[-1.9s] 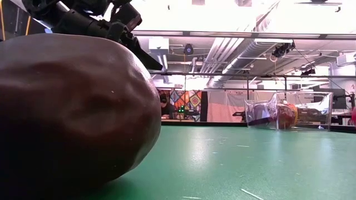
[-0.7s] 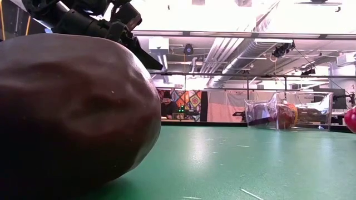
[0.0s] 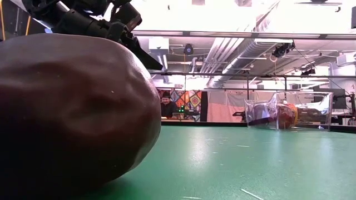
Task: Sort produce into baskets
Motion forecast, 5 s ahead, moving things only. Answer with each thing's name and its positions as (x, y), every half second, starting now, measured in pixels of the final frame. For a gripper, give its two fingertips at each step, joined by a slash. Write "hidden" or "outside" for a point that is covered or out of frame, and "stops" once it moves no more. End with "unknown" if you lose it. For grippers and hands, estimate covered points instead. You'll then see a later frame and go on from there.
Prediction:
robot's right gripper: outside outside outside outside outside outside (354, 75)/(354, 75) outside outside outside outside

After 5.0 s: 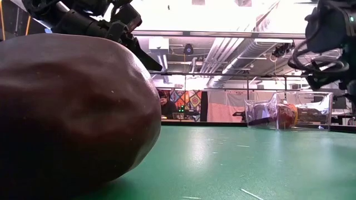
robot's left gripper: (161, 62)/(161, 62) (161, 62)/(161, 62) (161, 62)/(161, 62) (161, 62)/(161, 62) (161, 62)/(161, 62) (161, 62)/(161, 62) (161, 62)/(161, 62) (161, 62)/(161, 62) (161, 63)/(161, 63) (161, 42)/(161, 42) outside
robot's right gripper: outside outside outside outside outside outside outside outside (349, 106)/(323, 97) (227, 41)/(232, 50) outside/(217, 14)

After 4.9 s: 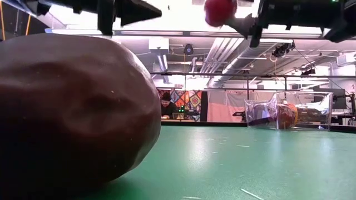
robot's left gripper: (160, 3)/(161, 5) outside outside outside outside outside outside outside outside outside outside
robot's right gripper: outside/(219, 17) outside outside outside outside outside outside outside outside outside outside

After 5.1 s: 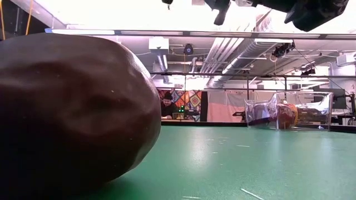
robot's left gripper: outside outside outside (117, 29)/(124, 32) (77, 70)/(83, 71) (61, 87)/(67, 89) (58, 89)/(64, 91) (60, 88)/(63, 91) (63, 89)/(67, 91) stops
robot's right gripper: outside outside outside outside/(199, 17) outside/(199, 17) outside/(199, 19) stops

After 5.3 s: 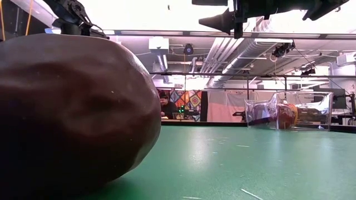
robot's left gripper: (69, 91)/(74, 86) (70, 91)/(75, 86) (65, 91)/(70, 88) (62, 90)/(66, 90) (64, 88)/(65, 89) (98, 74)/(99, 73) (120, 77)/(120, 77) (123, 100)/(125, 101) (117, 101)/(119, 111) (113, 101)/(116, 112) (111, 106)/(116, 115)
robot's right gripper: (193, 2)/(199, 20) (193, 2)/(199, 20) (193, 3)/(199, 21) (193, 3)/(199, 21) (194, 10)/(200, 24) (197, 19)/(198, 21) (197, 21)/(197, 21) (198, 26)/(198, 26) stops

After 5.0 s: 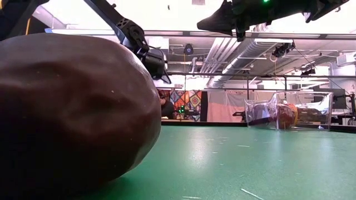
robot's left gripper: (111, 106)/(116, 115) (113, 109)/(116, 116) (134, 94)/(135, 99) (119, 57)/(113, 59) (36, 31)/(7, 15) outside outside outside outside outside outside

